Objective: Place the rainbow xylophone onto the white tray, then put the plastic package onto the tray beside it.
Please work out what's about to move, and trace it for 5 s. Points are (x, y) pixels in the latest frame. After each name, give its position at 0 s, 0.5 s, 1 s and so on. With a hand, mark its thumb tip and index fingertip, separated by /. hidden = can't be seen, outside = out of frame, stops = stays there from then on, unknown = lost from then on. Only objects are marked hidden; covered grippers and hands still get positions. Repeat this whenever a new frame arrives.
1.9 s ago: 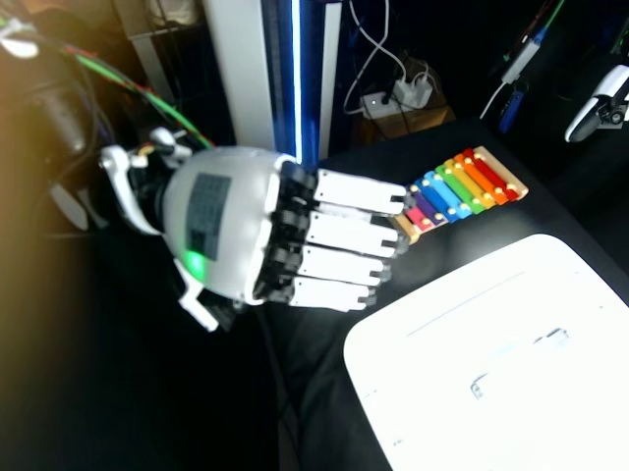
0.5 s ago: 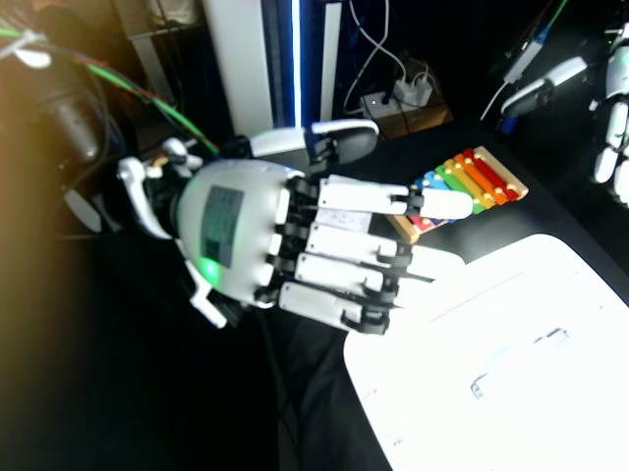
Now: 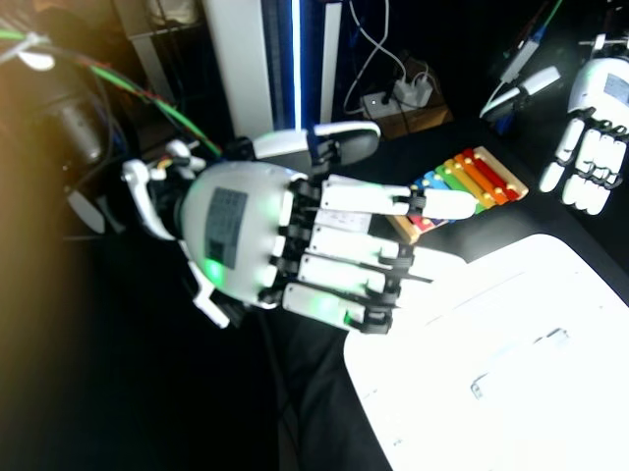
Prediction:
right robot hand: (482, 118)/(544, 190) (465, 119)/(511, 189) (450, 119)/(492, 198) (441, 115)/(473, 201) (439, 122)/(472, 207) (437, 129)/(471, 213) (435, 135)/(470, 219) (435, 139)/(470, 226) (435, 147)/(470, 231) (438, 153)/(470, 234) (445, 158)/(464, 229)

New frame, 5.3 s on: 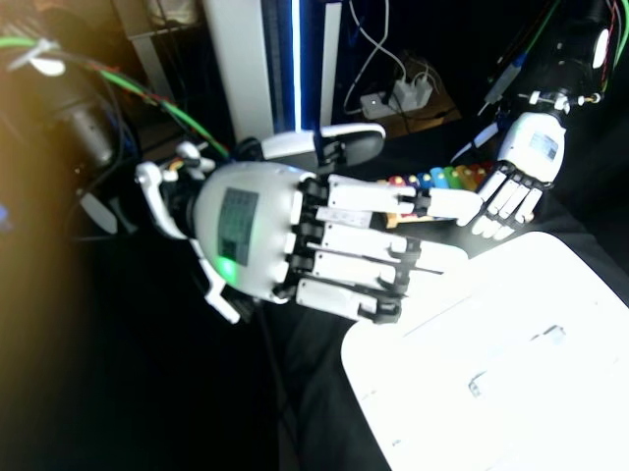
rainbow xylophone: (455, 191) (454, 190) (457, 190) (468, 191) (483, 193) (495, 195) (507, 196) (522, 193) (535, 191) (529, 187) (493, 175)
white plastic package: (338, 242) (338, 242) (338, 242) (339, 242) (343, 243) (349, 244) (353, 244) (362, 245) (371, 246) stops
white tray: (516, 375) (514, 373) (514, 372) (514, 372) (516, 371) (518, 370) (518, 370) (525, 373) (532, 378) stops
right robot hand: (451, 162)/(459, 224) (451, 162)/(459, 223) (452, 162)/(462, 222) (458, 161)/(473, 220) (470, 161)/(493, 221) (480, 163)/(512, 221) (486, 163)/(529, 219) (495, 161)/(553, 215) (503, 160)/(574, 213) (501, 156)/(569, 209) (483, 143)/(525, 200)

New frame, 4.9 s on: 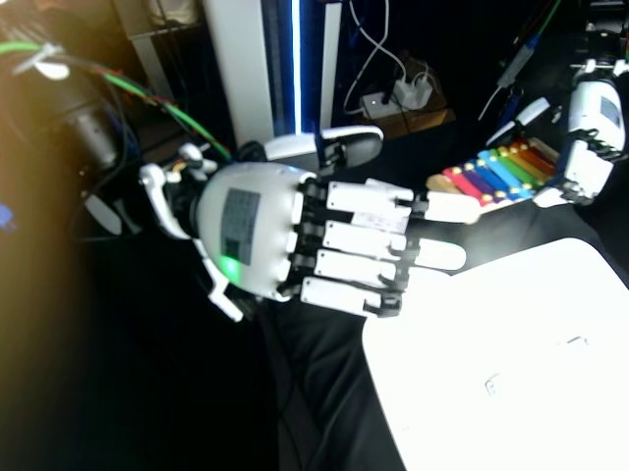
rainbow xylophone: (500, 177) (482, 176) (473, 180) (474, 187) (474, 187) (474, 187) (474, 187) (474, 187) (474, 187) (475, 188) (481, 188)
white plastic package: (374, 247) (371, 247) (365, 246) stops
white tray: (535, 380) (531, 372) stops
right robot hand: (486, 145)/(535, 201) (473, 142)/(507, 204) (464, 144)/(491, 211) (465, 150)/(502, 217) (470, 143)/(514, 206) (458, 139)/(494, 201) (443, 142)/(469, 211) (444, 154)/(470, 224) (443, 158)/(470, 229) (444, 161)/(469, 231) (450, 163)/(465, 226)

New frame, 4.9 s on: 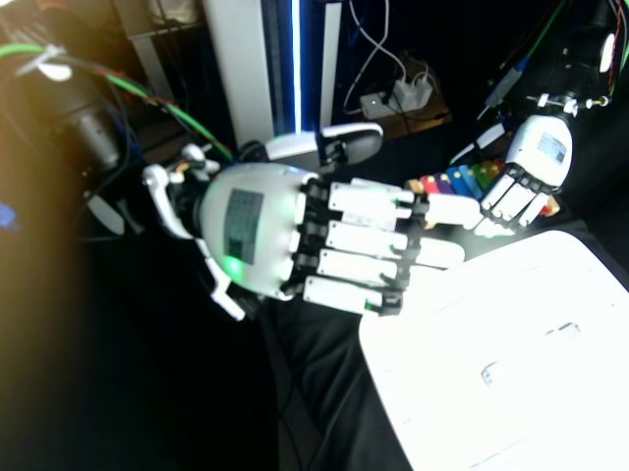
rainbow xylophone: (481, 188) (483, 187) (509, 187) (524, 181) (564, 193) (595, 234) (615, 267) (616, 296) (594, 302) (588, 305) (587, 309)
left robot hand: (381, 137)/(480, 211) (380, 138)/(479, 211) (382, 138)/(480, 208) (383, 138)/(481, 204) (386, 142)/(484, 203) (388, 141)/(485, 202) (390, 140)/(489, 204) (388, 140)/(487, 206) (387, 138)/(487, 202) (390, 144)/(487, 200) (390, 142)/(488, 196)
right robot hand: (450, 163)/(465, 227) (450, 163)/(467, 224) (469, 164)/(494, 223) (485, 160)/(520, 216) (517, 172)/(578, 231) (540, 211)/(619, 278) (557, 239)/(627, 309) (558, 272)/(627, 339) (543, 278)/(627, 346) (535, 282)/(627, 350) (533, 287)/(626, 358)

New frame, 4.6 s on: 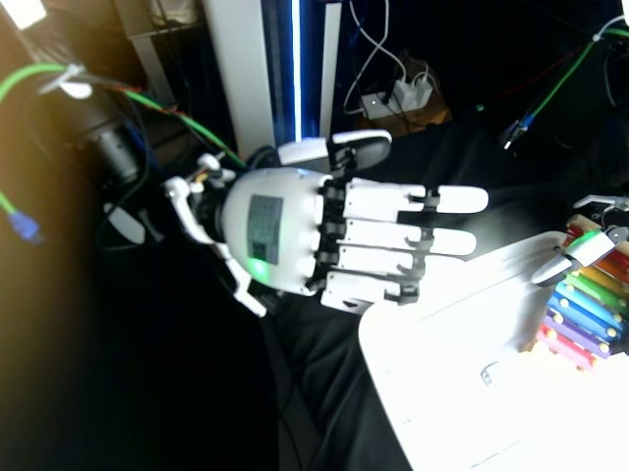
left robot hand: (390, 145)/(487, 199) (390, 141)/(488, 195) (389, 136)/(489, 191) (377, 120)/(490, 175) (364, 115)/(485, 155) (352, 126)/(468, 161) (340, 143)/(448, 192) (328, 160)/(428, 223) (333, 160)/(429, 217) (338, 160)/(431, 211) (340, 161)/(431, 208)
right robot hand: (534, 283)/(627, 351) (532, 288)/(625, 360) (531, 292)/(623, 369) (529, 273)/(627, 352) (536, 239)/(627, 311) (536, 204)/(627, 274) (532, 183)/(627, 247) (528, 162)/(627, 221) (541, 149)/(627, 209) (555, 137)/(627, 198) (560, 130)/(627, 191)

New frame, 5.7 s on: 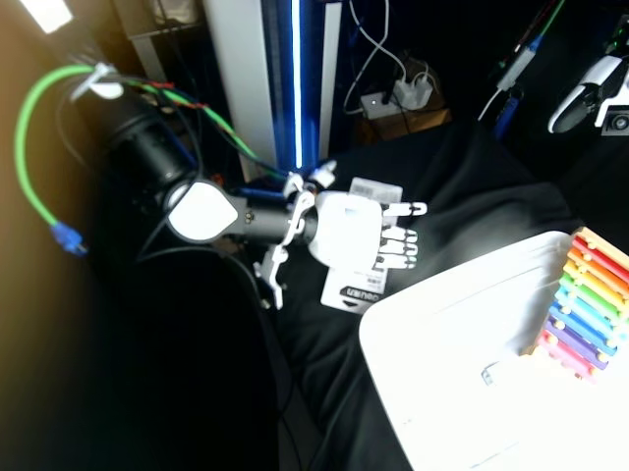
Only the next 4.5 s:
white plastic package: (362, 246) (365, 246) (361, 242) (348, 236) (340, 234) (331, 233) (322, 250) stops
left robot hand: (336, 164)/(427, 208) (348, 182)/(422, 208) (357, 194)/(418, 206) (360, 196)/(418, 203) (364, 195)/(429, 202) (369, 194)/(439, 200) (387, 194)/(446, 199) (372, 177)/(439, 204) (350, 155)/(428, 209) (327, 152)/(415, 216)

